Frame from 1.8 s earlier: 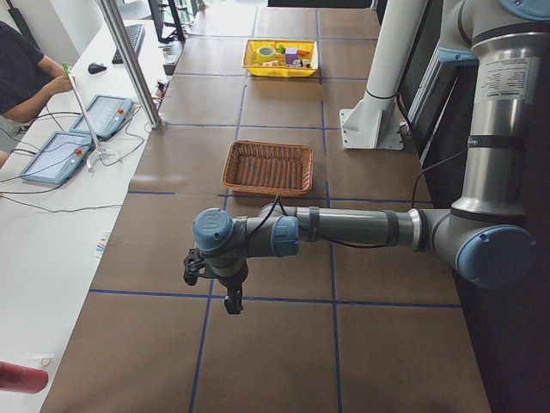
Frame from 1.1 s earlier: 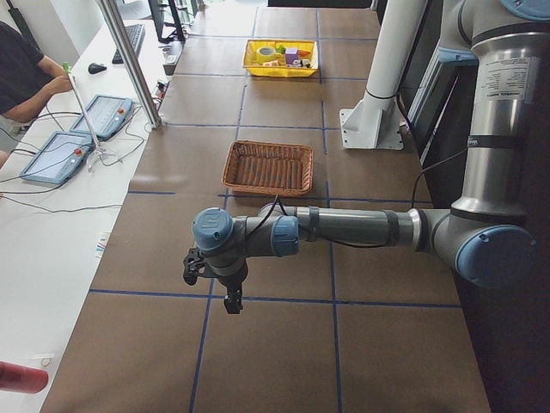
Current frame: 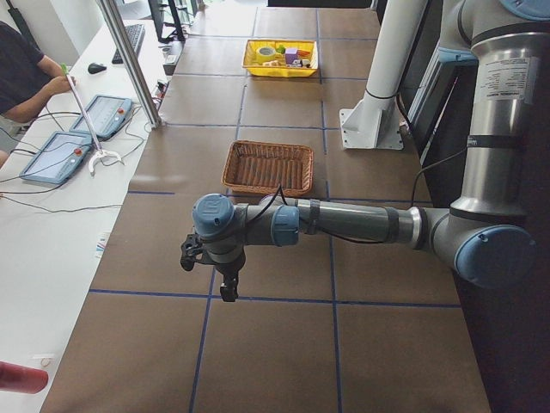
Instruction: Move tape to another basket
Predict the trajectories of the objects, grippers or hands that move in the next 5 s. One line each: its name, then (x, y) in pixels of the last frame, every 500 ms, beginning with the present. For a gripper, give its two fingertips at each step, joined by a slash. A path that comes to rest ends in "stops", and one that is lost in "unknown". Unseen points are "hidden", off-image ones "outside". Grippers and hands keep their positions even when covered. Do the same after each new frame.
yellow tape roll: (266, 55) (266, 55) (266, 55) (266, 55) (266, 55) (266, 55) (266, 55) (265, 54) (265, 54) (259, 46) (254, 38)
robot's left gripper: (236, 296)/(241, 265) (235, 289)/(241, 259) (234, 287)/(241, 257) (234, 287)/(240, 257) (234, 287)/(240, 257) (234, 286)/(240, 256) (232, 285)/(239, 255) (232, 284)/(238, 255) (232, 281)/(238, 252) (231, 277)/(238, 247) (226, 269)/(234, 240)
robot's right gripper: outside (264, 9)/(262, 2) (264, 24)/(263, 18) (262, 43)/(261, 36) (263, 49)/(262, 42) (265, 53)/(264, 47) (266, 54)/(264, 47) (266, 54)/(265, 49) (265, 49)/(265, 48) (260, 39)/(260, 37) (252, 35)/(252, 34)

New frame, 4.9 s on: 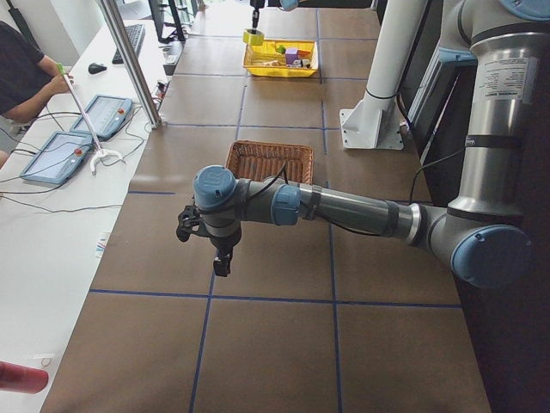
yellow tape roll: (253, 37) (255, 43) (257, 49) (259, 54) (265, 57) (270, 58) (277, 58) (284, 56) (293, 56) (303, 56) (309, 57)
robot's left gripper: (227, 271)/(235, 241) (221, 247)/(230, 218) (222, 214)/(226, 185) (232, 193)/(234, 165) (236, 190)/(239, 163) (244, 169)/(245, 143) (251, 140)/(248, 114) (270, 108)/(265, 85) (280, 80)/(272, 57) (284, 68)/(276, 46) (294, 68)/(285, 46)
robot's right gripper: (253, 35)/(253, 34) (250, 44)/(251, 44) (256, 53)/(256, 54) (260, 59)/(261, 62) (267, 67)/(268, 70) (270, 69)/(271, 72) (278, 67)/(279, 70) (289, 63)/(290, 67) (301, 59)/(302, 64) (311, 62)/(311, 66) (310, 65)/(310, 69)

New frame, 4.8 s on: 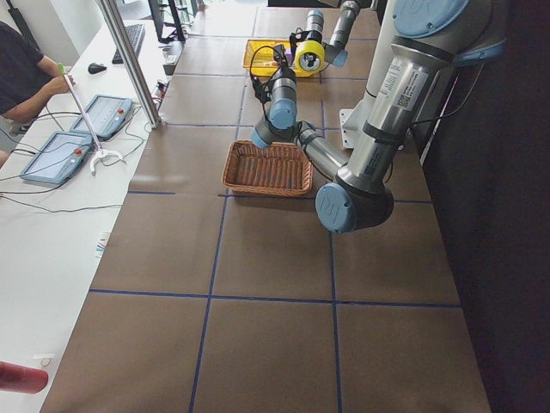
yellow tape roll: (309, 57) (309, 57) (309, 58) (308, 59) (308, 59) (308, 59) (308, 59) (308, 59) (308, 59) (308, 59) (297, 62)
robot's left gripper: (289, 68)/(280, 46) (300, 68)/(292, 47) (304, 64)/(295, 43) (306, 63)/(297, 42) (307, 60)/(298, 40) (308, 59)/(301, 41) (308, 56)/(302, 42) (306, 52)/(303, 44) (304, 50)/(302, 45) stops

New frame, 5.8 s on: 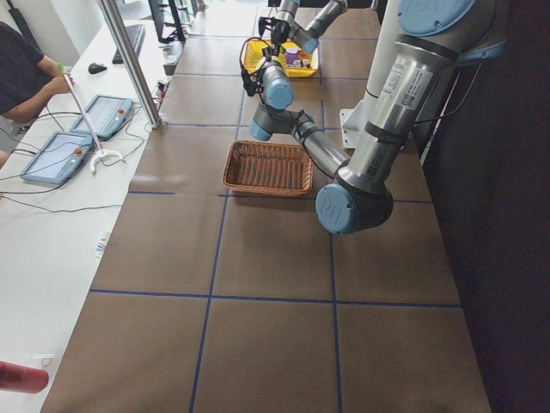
yellow tape roll: (271, 69) (262, 87) (259, 107) (257, 127) (260, 142) (267, 154) (274, 166) (273, 172) stops
robot's left gripper: (268, 62)/(267, 57) (261, 76)/(260, 71) (255, 104)/(255, 99) (258, 134)/(258, 131) (272, 157)/(273, 154) (278, 163)/(279, 160) (278, 165)/(278, 162) (268, 168)/(269, 157) (246, 169)/(250, 153) (227, 195)/(236, 175) (224, 255)/(233, 229)
robot's right gripper: (270, 55)/(270, 67) (245, 56)/(247, 59) (241, 57)/(241, 49) (245, 44)/(242, 33) (246, 30)/(243, 21) (248, 27)/(245, 19) (248, 26)/(246, 19) (248, 26)/(246, 19) (251, 21)/(249, 14) (258, 11)/(257, 4) (263, 7)/(262, 1)

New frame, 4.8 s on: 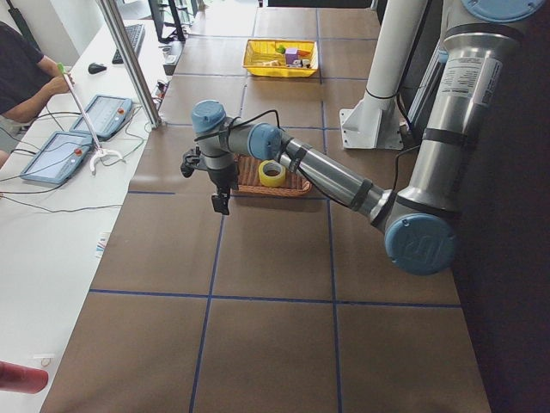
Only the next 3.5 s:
robot's left gripper: (227, 227)/(236, 203) (227, 292)/(235, 261) (233, 309)/(238, 277) (232, 318)/(237, 286) stops
robot's right gripper: (262, 7)/(261, 1) (264, 7)/(264, 2) (266, 7)/(265, 2) (267, 7)/(266, 1) (267, 6)/(266, 0) (267, 5)/outside (272, 5)/outside (273, 4)/outside

